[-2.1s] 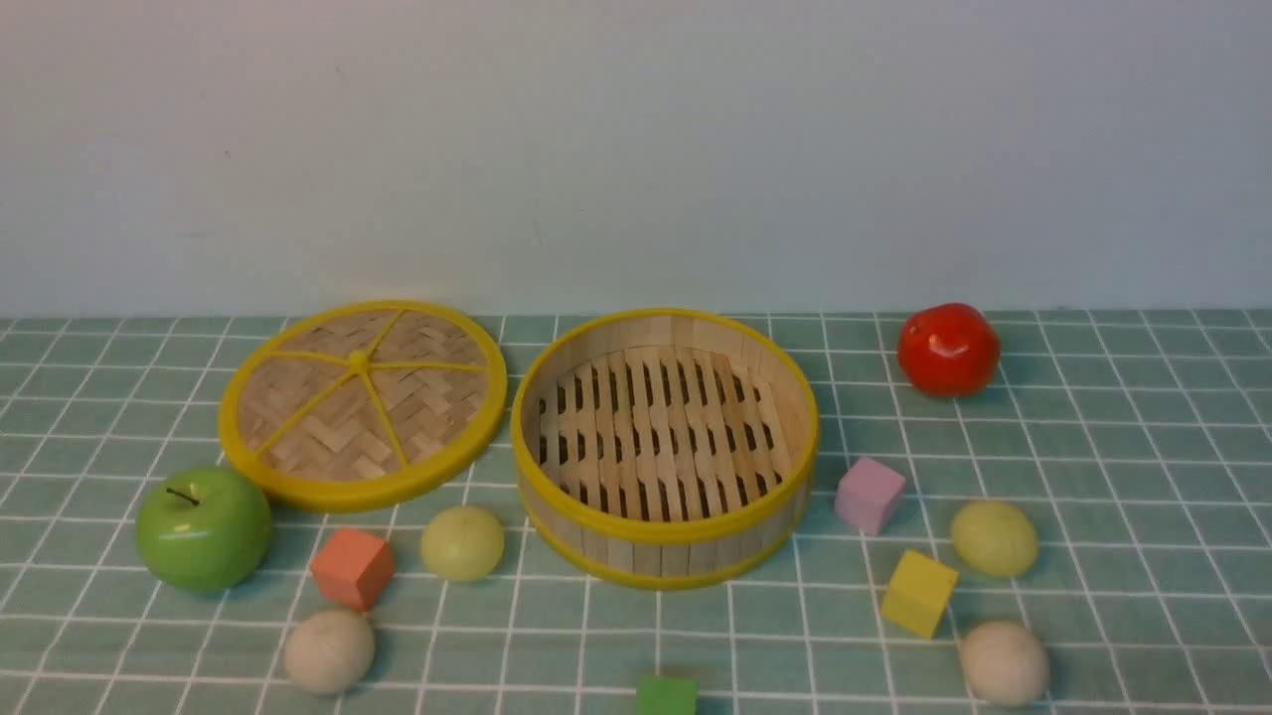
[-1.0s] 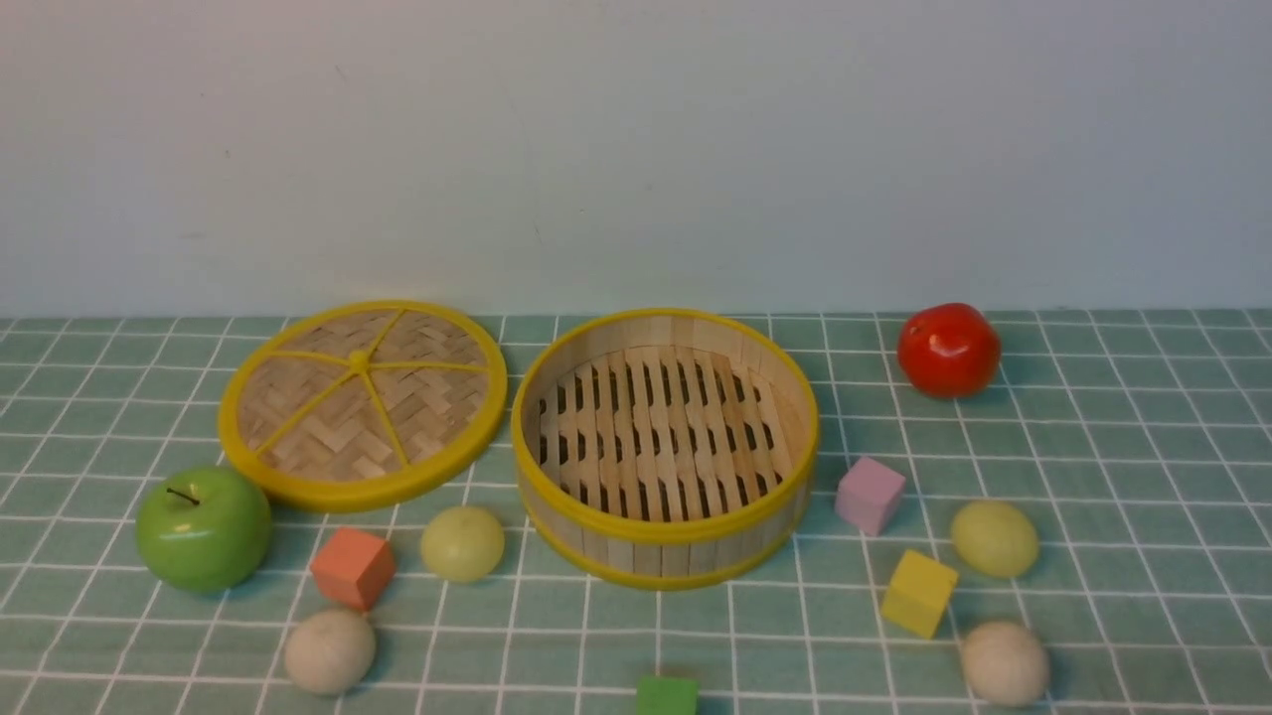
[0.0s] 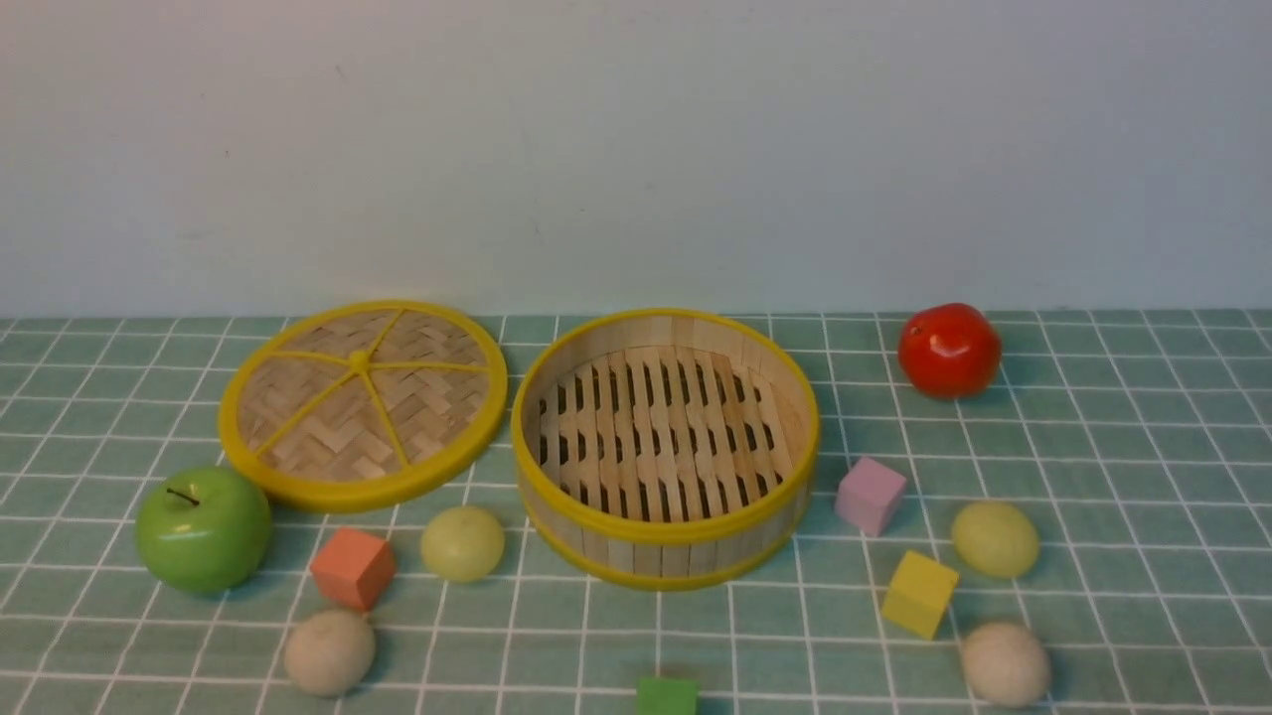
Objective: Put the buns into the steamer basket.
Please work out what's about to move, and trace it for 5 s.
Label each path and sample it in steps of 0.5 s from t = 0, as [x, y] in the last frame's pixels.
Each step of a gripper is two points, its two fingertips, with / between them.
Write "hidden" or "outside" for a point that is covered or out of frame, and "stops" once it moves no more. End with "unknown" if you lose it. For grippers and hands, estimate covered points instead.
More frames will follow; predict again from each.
white bun: [330, 651] [330, 651] [330, 651] [330, 651] [330, 651] [330, 655] [352, 584] [566, 395] [598, 459] [586, 463] [586, 463]
robot's left gripper: outside outside outside/[50, 502] [255, 664]/[303, 657] [301, 606]/[344, 604] [320, 635]/[350, 635] [349, 563]/[349, 563] [557, 376]/[558, 376] [595, 442]/[602, 442] [491, 321]/[573, 331] [297, 435]/[382, 447]

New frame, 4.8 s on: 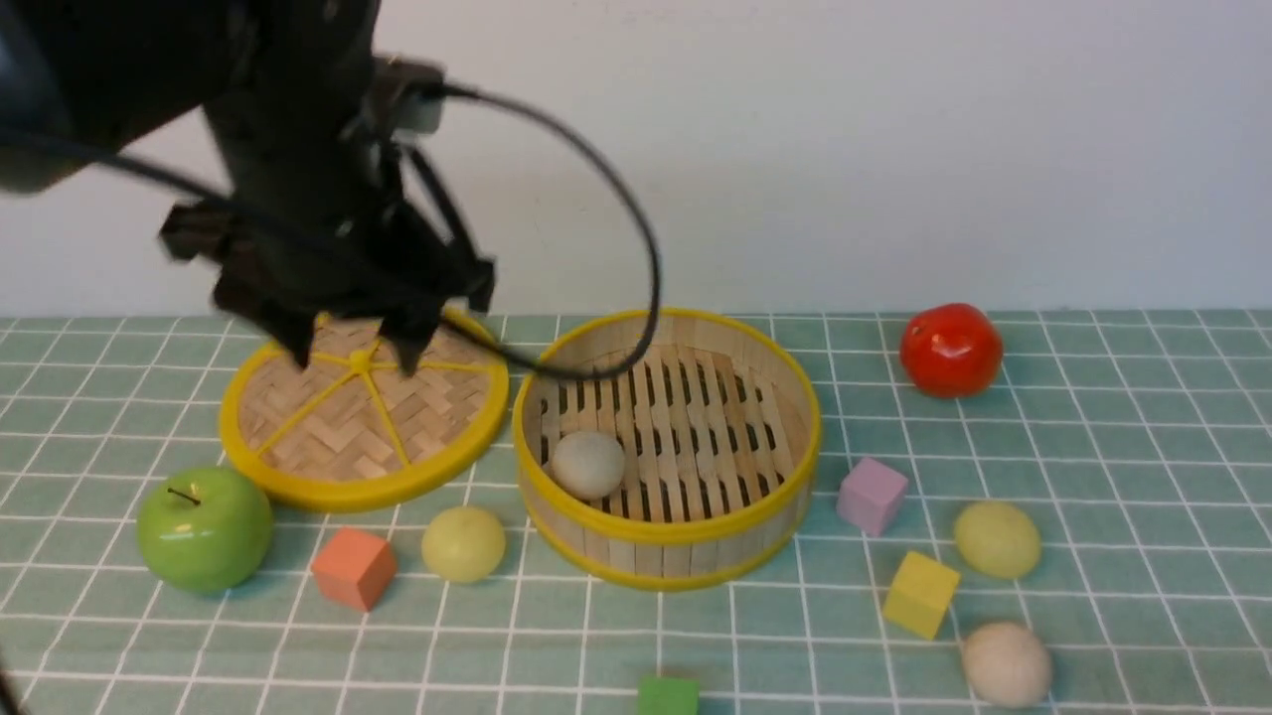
yellow bun: [463, 542] [463, 542] [463, 544] [463, 548] [534, 430] [604, 312] [609, 361] [611, 375] stops
robot's left gripper: [316, 338]/[410, 354] [339, 493]/[407, 504] [425, 510]/[485, 515] [454, 527]/[494, 530] [462, 408]/[462, 408] [601, 290]/[601, 290] [590, 354]/[633, 353] [460, 193]/[528, 194] outside outside outside

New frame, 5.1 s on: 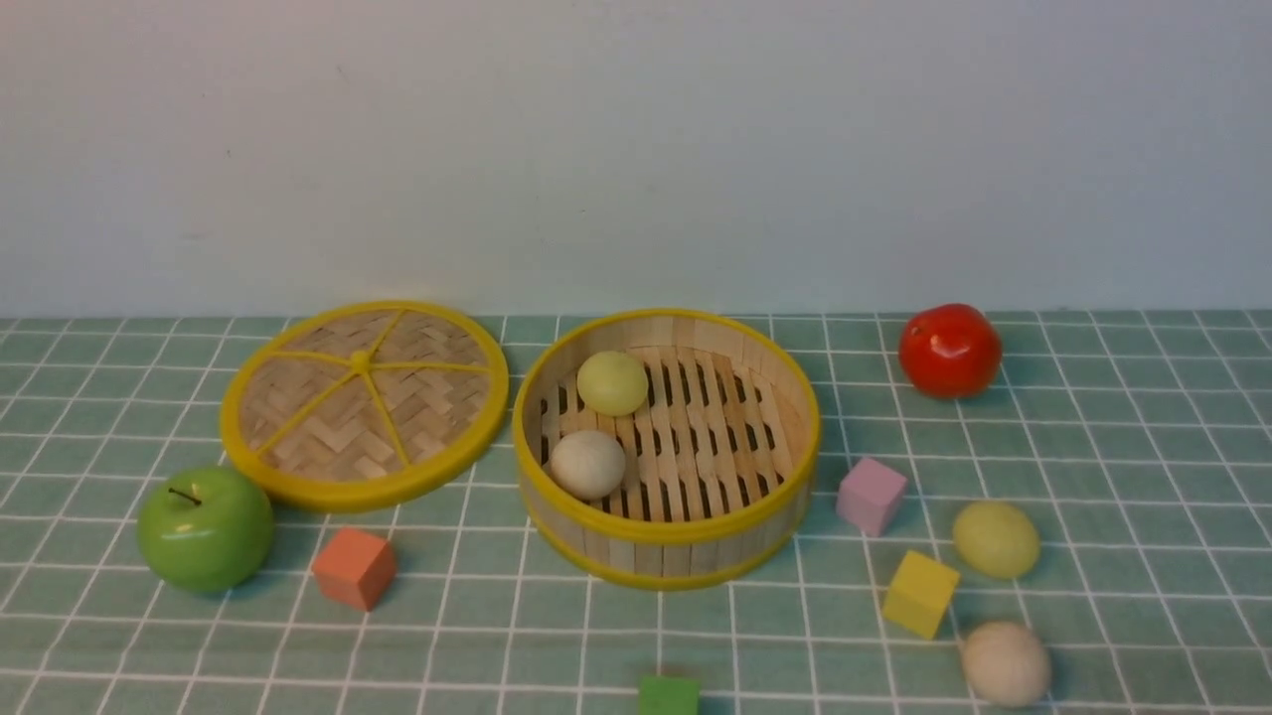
robot's right gripper: outside outside outside outside outside outside outside [1187, 488]/[1236, 494] [996, 491]/[1034, 492] [982, 513]/[1018, 513] [993, 519]/[996, 519]

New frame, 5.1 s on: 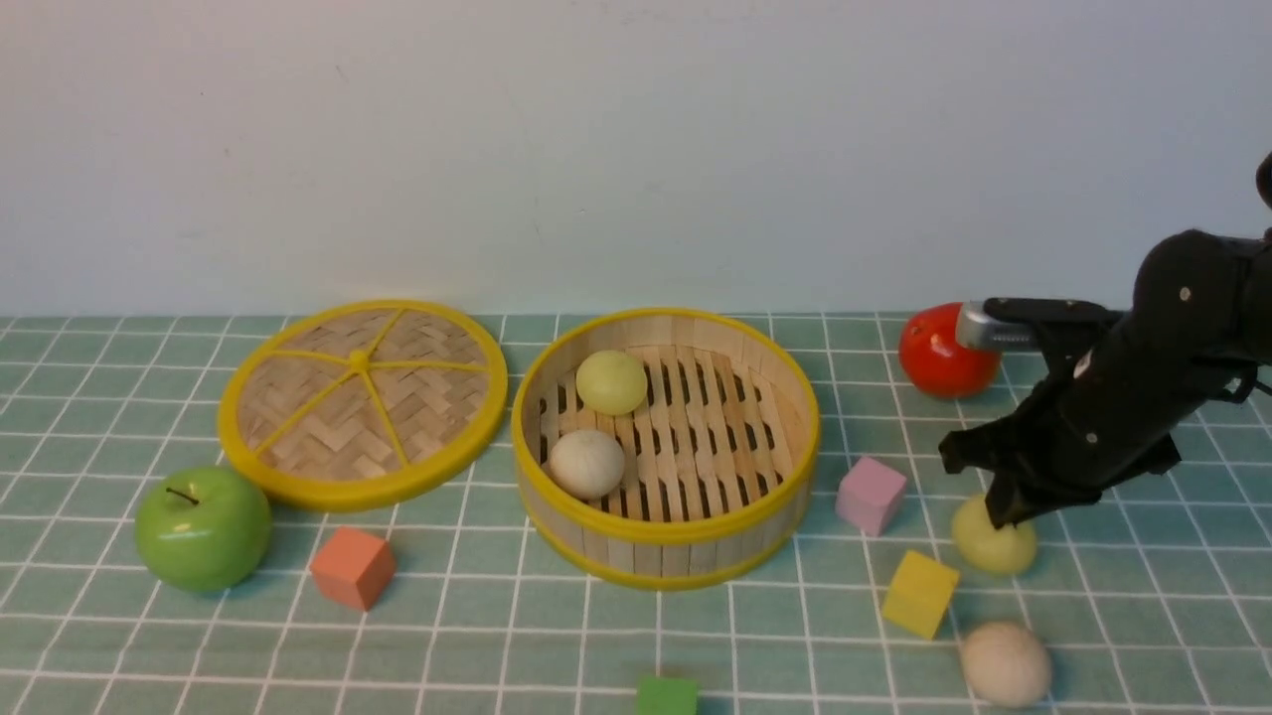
yellow bun: [994, 534] [822, 368] [721, 358] stops
white bun: [1004, 661] [1004, 661] [1004, 661] [1004, 661] [1004, 661] [1004, 661] [1004, 661] [1009, 660] [913, 389] [734, 444] [724, 470]
robot's right gripper: [994, 513]/[996, 513] [768, 273]/[770, 273] [724, 362]/[727, 362] [700, 340]/[747, 339] [950, 308]/[1010, 310] [1003, 601]/[1046, 596] [984, 632]/[1017, 629] [1004, 635]/[1006, 634] [929, 362]/[930, 362] [734, 444]/[736, 443] [728, 396]/[782, 385]

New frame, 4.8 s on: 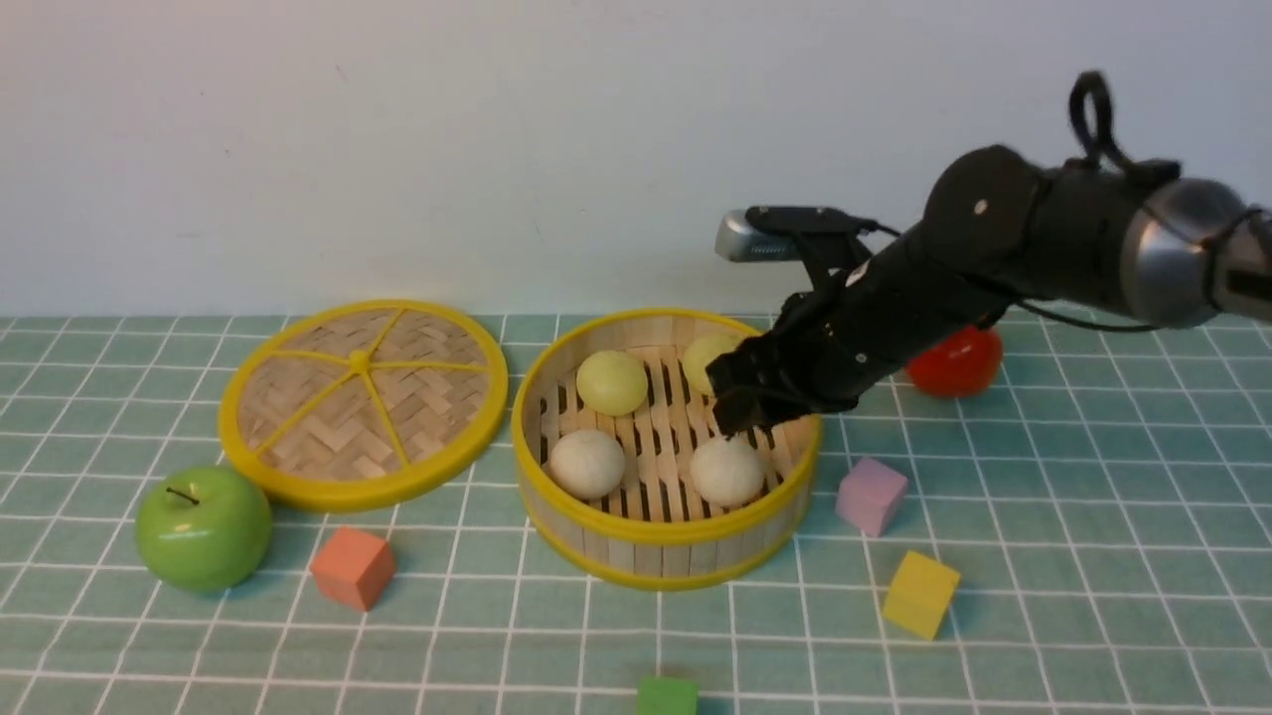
robot's right gripper: [721, 425]/[751, 421] [919, 348]/[979, 336] outside outside outside outside outside stops

